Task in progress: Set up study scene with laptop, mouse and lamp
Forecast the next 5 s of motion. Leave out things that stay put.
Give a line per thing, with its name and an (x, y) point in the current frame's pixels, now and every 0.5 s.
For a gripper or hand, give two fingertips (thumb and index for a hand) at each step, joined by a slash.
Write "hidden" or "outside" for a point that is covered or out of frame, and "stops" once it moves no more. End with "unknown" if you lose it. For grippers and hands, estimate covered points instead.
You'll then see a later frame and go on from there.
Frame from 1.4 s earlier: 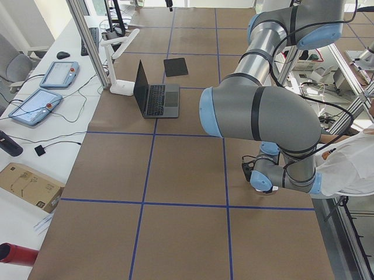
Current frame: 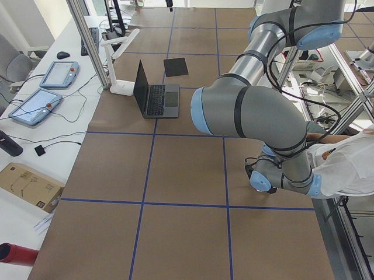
white computer mouse: (266, 187) hidden hidden hidden hidden hidden (230, 111) (222, 104) (207, 88) (193, 73) (184, 64)
robot's left gripper: (269, 191)/(263, 178) (268, 191)/(264, 180) (270, 183)/(265, 173) (271, 164)/(266, 155) (267, 150)/(262, 141) (258, 137)/(253, 128) (242, 124)/(238, 116) (222, 101)/(219, 93) (206, 87)/(204, 79) (190, 74)/(190, 68) (183, 67)/(184, 61)
robot's right gripper: (172, 12)/(169, 8) (172, 13)/(169, 9) (172, 13)/(169, 9) (173, 14)/(170, 10) (173, 16)/(170, 11) (173, 17)/(170, 13) (173, 18)/(170, 14) (173, 19)/(170, 15) stops

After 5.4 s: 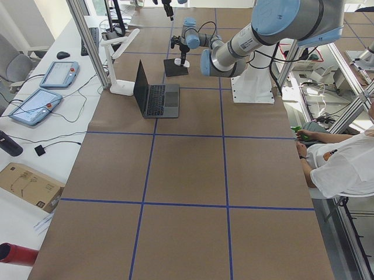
white computer mouse: (182, 62) (180, 63) (179, 63) (177, 63) (176, 65) (174, 66) stops
robot's left gripper: (182, 67)/(182, 62) (180, 67)/(180, 62) (179, 67)/(179, 62) (177, 67)/(177, 62) (177, 68)/(177, 61) (176, 65)/(176, 58) (175, 59)/(175, 52) (176, 70)/(176, 62) (173, 96)/(176, 87) (164, 136)/(171, 124) (167, 175)/(173, 157)

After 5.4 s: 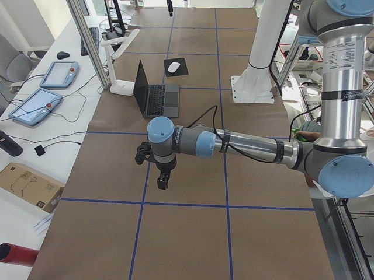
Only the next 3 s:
human hand on the right: (299, 135)/(295, 134) (303, 129)/(302, 127) (308, 123)/(309, 120) (312, 118)/(316, 114) outside outside (301, 136)/(304, 132)
robot's right gripper: (172, 17)/(170, 12) (173, 15)/(172, 10) (173, 14)/(173, 9) (174, 14)/(174, 9) (178, 15)/(177, 10) (179, 12)/(178, 7) (179, 11)/(178, 6)

